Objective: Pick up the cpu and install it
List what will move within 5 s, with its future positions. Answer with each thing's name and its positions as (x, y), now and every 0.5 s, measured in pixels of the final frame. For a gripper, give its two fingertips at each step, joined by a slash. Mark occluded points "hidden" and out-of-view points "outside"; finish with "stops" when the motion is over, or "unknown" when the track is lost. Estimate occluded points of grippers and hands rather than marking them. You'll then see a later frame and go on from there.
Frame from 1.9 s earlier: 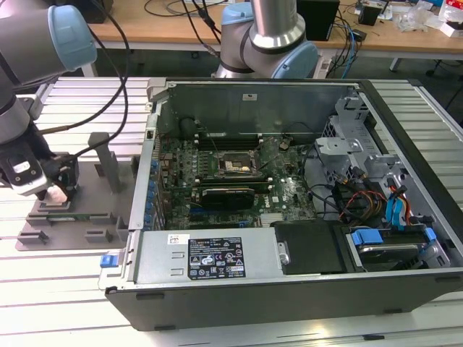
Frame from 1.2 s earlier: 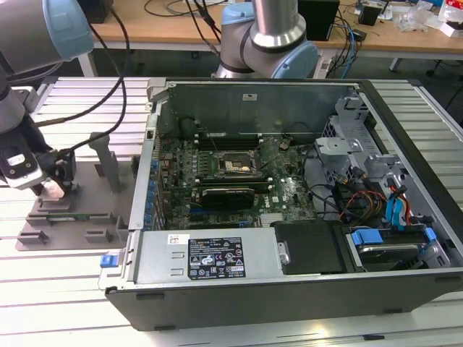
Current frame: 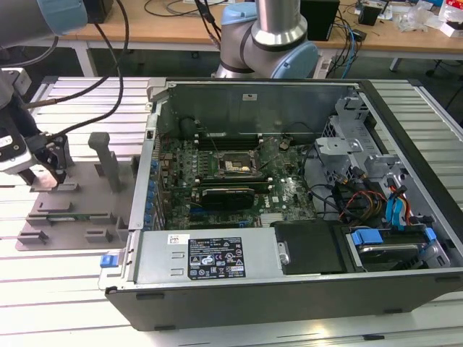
silver square CPU: (45, 181) (41, 176) (35, 167) (28, 156) (21, 146) (15, 136) (14, 134) (12, 129) (6, 118) (8, 116) (11, 116)
gripper: (65, 183)/(40, 184) (62, 177)/(36, 179) (56, 167)/(29, 169) (51, 158)/(23, 159) (43, 143)/(13, 145) (40, 137)/(9, 139) (40, 137)/(9, 139) (36, 131)/(4, 133) (30, 121)/outside (32, 121)/outside (36, 121)/(4, 122)

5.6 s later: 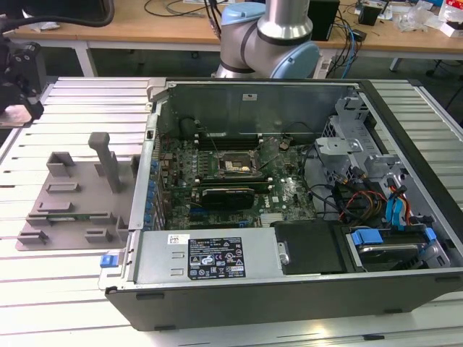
silver square CPU: (15, 116) (24, 116) (32, 116) (41, 116) (48, 116) (59, 116) (67, 116) (80, 116) (96, 116) (111, 116) (124, 116)
gripper: (42, 121)/(9, 122) (49, 121)/(16, 122) (56, 121)/(24, 122) (66, 120)/(34, 122) (74, 120)/(42, 122) (84, 120)/(53, 122) (91, 120)/(59, 122) (103, 120)/(71, 121) (120, 120)/(89, 121) (133, 119)/(103, 121) (144, 119)/(113, 121)

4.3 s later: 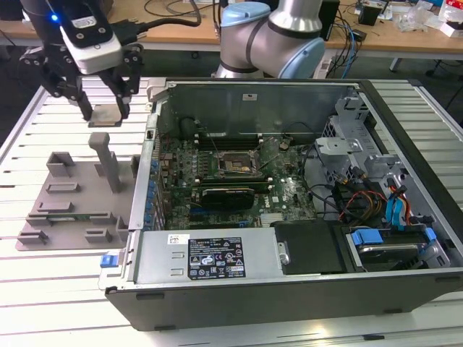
silver square CPU: (106, 116) (119, 116) (132, 116) (145, 116) (162, 116) (179, 116) (195, 116) (211, 116) (226, 116) (227, 118) (228, 121)
gripper: (129, 119)/(99, 121) (139, 119)/(108, 121) (150, 119)/(120, 121) (164, 119)/(134, 120) (178, 119)/(148, 120) (192, 118)/(162, 120) (212, 118)/(183, 120) (228, 118)/(199, 119) (240, 118)/(211, 119) (241, 118)/(213, 120) (242, 123)/(214, 125)

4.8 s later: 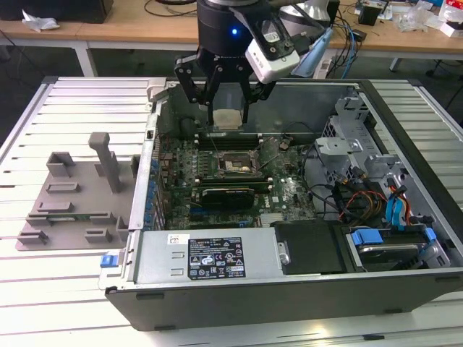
silver square CPU: (228, 120) (229, 122) (230, 124) (231, 126) (232, 127) (234, 129) (236, 130) stops
gripper: (242, 122)/(213, 123) (243, 125)/(215, 127) (244, 127)/(216, 128) (245, 128)/(218, 130) (246, 129)/(219, 131) (248, 131)/(220, 132) (249, 132)/(222, 133) stops

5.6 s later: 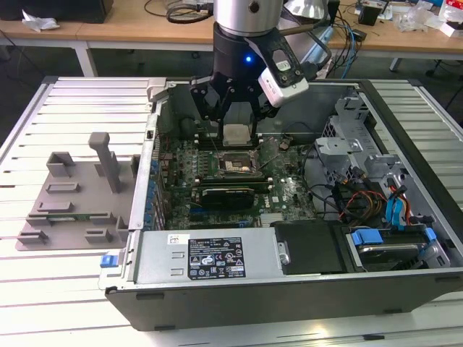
silver square CPU: (237, 135) (237, 137) (238, 139) (238, 144) (239, 144) (239, 144) (239, 142) (239, 140) (238, 137) stops
gripper: (250, 137)/(223, 138) (250, 139)/(224, 140) (250, 144)/(225, 145) (251, 145)/(225, 147) (251, 146)/(226, 147) (252, 145)/(227, 146) (251, 143)/(227, 144) (250, 140)/(226, 142) (249, 137)/(226, 138) stops

